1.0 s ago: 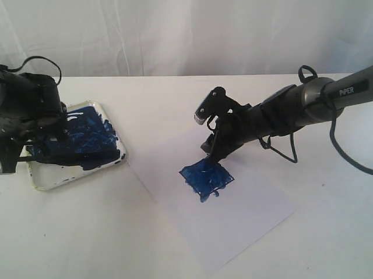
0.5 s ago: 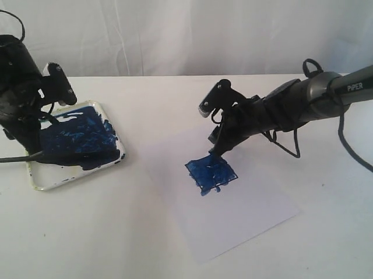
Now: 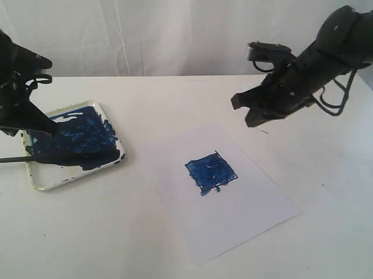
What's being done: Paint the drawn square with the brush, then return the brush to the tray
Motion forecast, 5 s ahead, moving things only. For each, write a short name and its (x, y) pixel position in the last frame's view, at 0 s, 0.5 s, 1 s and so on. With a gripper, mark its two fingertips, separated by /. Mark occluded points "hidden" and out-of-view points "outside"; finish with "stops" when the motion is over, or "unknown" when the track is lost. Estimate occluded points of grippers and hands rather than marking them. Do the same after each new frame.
robot's left gripper: (11, 129)/(13, 129) (10, 145)/(13, 145) outside outside outside outside outside outside outside outside outside
robot's right gripper: (272, 107)/(272, 107) (318, 136)/(318, 136) (352, 148)/(352, 148) outside outside outside outside outside outside outside outside

